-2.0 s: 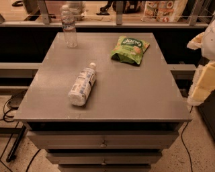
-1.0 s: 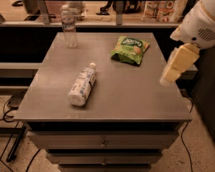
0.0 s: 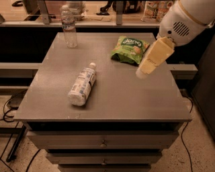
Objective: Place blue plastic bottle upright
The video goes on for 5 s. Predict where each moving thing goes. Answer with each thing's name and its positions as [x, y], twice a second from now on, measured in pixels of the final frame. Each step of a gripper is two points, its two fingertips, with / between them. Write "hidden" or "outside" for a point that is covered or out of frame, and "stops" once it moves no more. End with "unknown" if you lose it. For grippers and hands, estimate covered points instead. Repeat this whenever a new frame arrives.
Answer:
plastic bottle with blue and white label: [83, 85] [83, 85] [83, 85] [83, 85] [83, 85] [83, 85] [83, 85] [83, 85] [83, 85] [87, 84] [91, 77]
robot gripper with yellow fingers: [140, 76]/[157, 37] [116, 74]/[142, 44] [96, 70]/[130, 51] [83, 66]/[121, 56] [78, 64]/[119, 58] [73, 62]/[116, 59] [70, 63]/[114, 62] [69, 67]/[112, 66] [70, 72]/[104, 74] [79, 75]/[99, 76] [82, 69]/[101, 69]

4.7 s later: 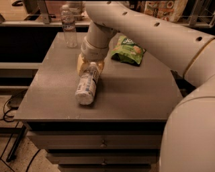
plastic bottle with blue and white label: [88, 84] [92, 74] [99, 62] [107, 51] [111, 47] [112, 45] [112, 44] [107, 40] [103, 36] stops
robot gripper with yellow fingers: [80, 76]/[99, 76] [84, 66]/[102, 65] [89, 52]/[106, 51] [96, 38]/[111, 36] [99, 35]/[111, 30] [99, 35]/[109, 27] [99, 36]/[108, 26] [93, 34]/[100, 21] [88, 32]/[94, 17] stops

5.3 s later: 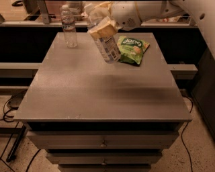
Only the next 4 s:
plastic bottle with blue and white label: [103, 35] [103, 37] [104, 39] [105, 42] [105, 46] [106, 49] [106, 53] [106, 55] [106, 57]
robot gripper with yellow fingers: [89, 33]/[94, 17] [91, 37]/[95, 19] [93, 39]/[97, 22] [94, 42]/[99, 25] [95, 45]/[101, 28] [96, 48]/[102, 31] [97, 51]/[104, 34] [97, 54]/[105, 35] [97, 57]/[106, 37]

